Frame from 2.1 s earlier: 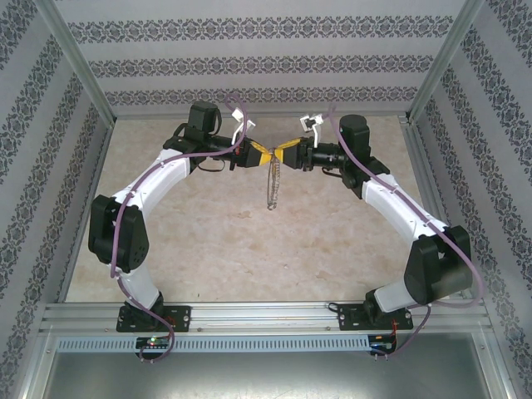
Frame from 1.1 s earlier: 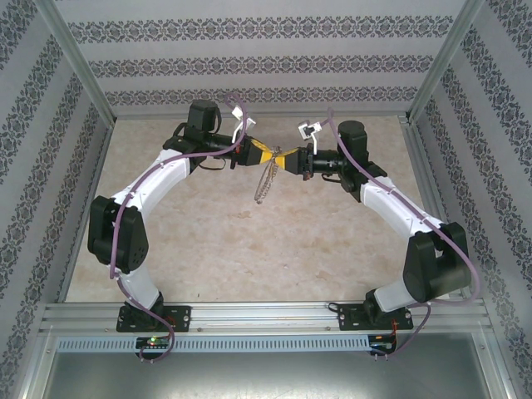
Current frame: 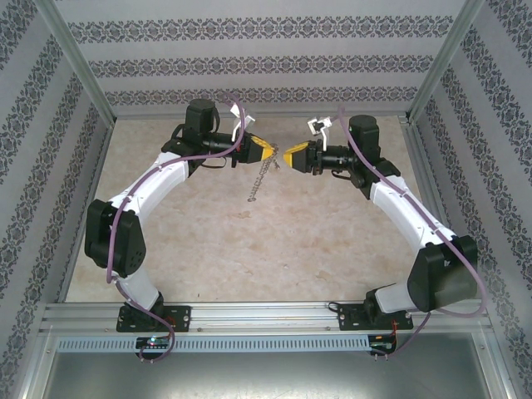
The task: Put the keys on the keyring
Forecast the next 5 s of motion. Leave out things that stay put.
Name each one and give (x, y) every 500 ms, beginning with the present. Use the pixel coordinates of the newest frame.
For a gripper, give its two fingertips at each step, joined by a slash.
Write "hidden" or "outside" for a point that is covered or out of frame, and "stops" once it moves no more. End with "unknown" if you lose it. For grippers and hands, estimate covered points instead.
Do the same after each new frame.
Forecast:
large metal keyring with small rings: (263, 173) (264, 173) (264, 174) (265, 175) (267, 174) (268, 176) (274, 175) (268, 187) (262, 185) (262, 188) (268, 189)
key with yellow tag: (276, 164) (272, 164) (273, 164) (274, 165) (274, 161) (275, 162) (279, 164) (275, 176) (274, 172) (269, 175) (270, 176)
robot's left gripper: (272, 151)/(272, 151) (272, 151)/(272, 151) (271, 151)/(271, 151) (272, 150)/(272, 150) (272, 150)/(272, 150) (270, 144)/(272, 152) (254, 130)/(257, 141) (254, 148)/(255, 154) (258, 158)/(258, 162) (265, 161)/(264, 164) (265, 161)/(264, 166)
robot's right gripper: (283, 157)/(286, 154) (275, 154)/(277, 151) (273, 153)/(275, 150) (275, 151)/(278, 148) (273, 151)/(275, 149) (273, 147)/(273, 147) (276, 149)/(276, 149) (273, 167)/(273, 167) (272, 164)/(272, 164) (268, 164)/(268, 164) (268, 164)/(268, 164)

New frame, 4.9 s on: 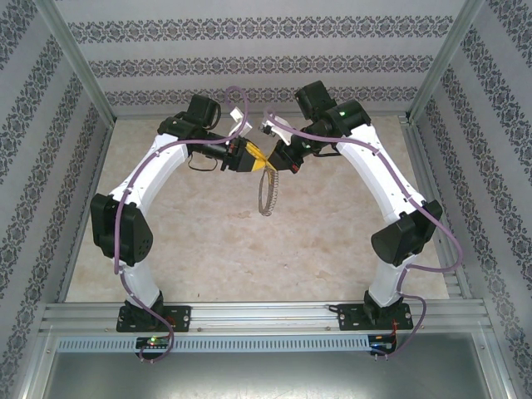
large metal keyring with small rings: (269, 189) (268, 189) (265, 189) (272, 184) (272, 181) (271, 179) (263, 178) (266, 180) stops
key with yellow tag: (270, 176) (270, 177) (272, 176) (274, 171) (275, 171) (274, 170) (270, 170) (271, 172) (272, 168) (274, 164) (273, 163)
robot's left gripper: (265, 161)/(264, 165) (265, 164)/(265, 165) (266, 169)/(266, 169) (267, 160)/(267, 160) (268, 159)/(268, 159) (268, 157)/(268, 157) (268, 154)/(268, 154) stops
robot's right gripper: (268, 165)/(268, 164) (268, 164)/(268, 163) (270, 165)/(274, 159) (285, 158)/(290, 153) (279, 157)/(281, 153) (276, 163)/(277, 160) (272, 167)/(272, 167) (271, 178)/(273, 174) (282, 159)/(285, 155) (272, 156)/(274, 152) (271, 152)/(272, 149)

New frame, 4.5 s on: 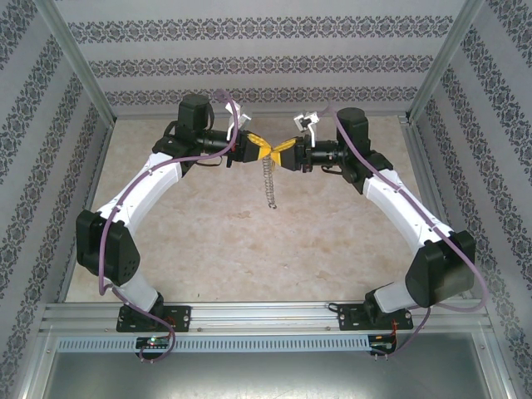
large metal keyring with small rings: (269, 179) (270, 178) (270, 178) (268, 179) (265, 180) (265, 181) (265, 183) stops
key with yellow tag: (274, 164) (273, 163) (273, 163) (273, 164) (272, 167) (272, 168) (272, 169) (272, 171) (273, 173) stops
robot's left gripper: (269, 150)/(269, 150) (269, 150)/(269, 150) (269, 150)/(269, 150) (269, 150)/(269, 150) (269, 153)/(269, 153) (269, 153)/(269, 153) (269, 147)/(270, 154) (264, 142)/(264, 150) (259, 150)/(259, 156) (263, 157)/(262, 162) (267, 165)/(266, 167)

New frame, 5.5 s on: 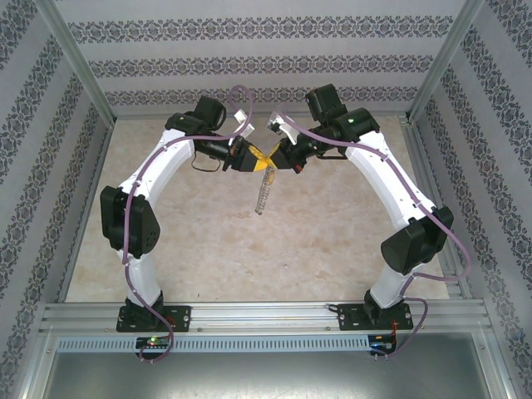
large metal keyring with small rings: (265, 186) (267, 187) (267, 182) (268, 179) (271, 179) (269, 177) (263, 172) (272, 177) (270, 179) (269, 182) (269, 184)
key with yellow tag: (271, 176) (273, 174) (276, 168) (278, 165) (277, 167) (274, 170) hidden (276, 167) (273, 168) stops
robot's left gripper: (267, 166)/(267, 166) (269, 167)/(269, 167) (271, 156)/(271, 157) (271, 156)/(271, 156) (271, 155)/(271, 155) (272, 155)/(272, 155) (272, 154)/(272, 154) (272, 152)/(272, 152) (272, 153)/(272, 153) (271, 152)/(271, 153) (272, 147)/(272, 153)
robot's right gripper: (268, 162)/(268, 162) (285, 156)/(290, 150) (282, 158)/(287, 153) (282, 159)/(286, 154) (277, 163)/(279, 161) (271, 167)/(271, 167) (264, 174)/(269, 167) (282, 156)/(286, 151) (273, 156)/(276, 153) (273, 153)/(273, 153) (273, 148)/(273, 148)

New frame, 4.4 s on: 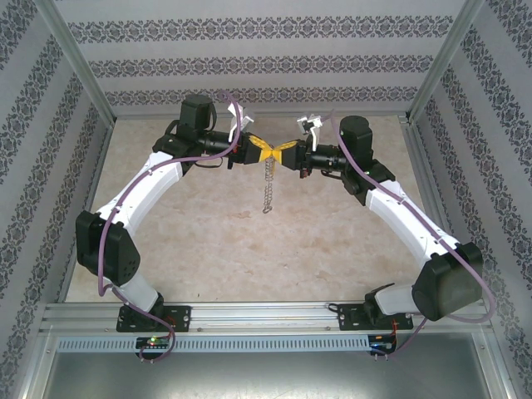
large metal keyring with small rings: (269, 182) (269, 184) (269, 185) (269, 187) (270, 187) (270, 188) (271, 186) (273, 184) (272, 182) (268, 185) (258, 181)
key with yellow tag: (273, 167) (274, 170) (275, 173) (277, 176) (277, 177) (276, 178) (276, 178) (278, 176) (279, 174) (275, 175) (269, 177)
robot's left gripper: (271, 153)/(271, 153) (271, 147)/(272, 152) (264, 143)/(265, 152) (264, 153)/(263, 159) (267, 159)/(266, 165) (270, 164)/(270, 166) (271, 165)/(271, 165) (273, 163)/(273, 163) stops
robot's right gripper: (273, 153)/(273, 153) (273, 149)/(273, 149) (275, 154)/(275, 154) (275, 164)/(275, 164) (274, 165)/(274, 165) (273, 165)/(273, 165) (274, 165)/(278, 159) (285, 163)/(291, 156) (279, 167)/(284, 161) (280, 168)/(280, 168) (270, 173)/(271, 172)

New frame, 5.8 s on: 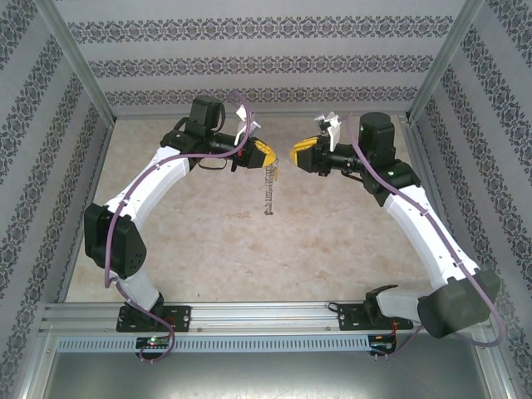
robot's left gripper: (275, 159)/(275, 159) (275, 158)/(275, 158) (275, 158)/(275, 158) (275, 158)/(275, 158) (274, 157)/(274, 157) (274, 152)/(274, 157) (263, 145)/(263, 152) (264, 156)/(263, 161) (269, 162)/(267, 166) (269, 165)/(269, 165) (272, 166)/(272, 166)
robot's right gripper: (290, 153)/(294, 149) (277, 160)/(280, 157) (276, 163)/(278, 160) (275, 163)/(277, 160) (275, 160)/(275, 160) (275, 156)/(275, 156) (276, 162)/(276, 162) (275, 166)/(275, 166) (273, 167)/(273, 167) (273, 167)/(273, 167) (289, 166)/(295, 160)

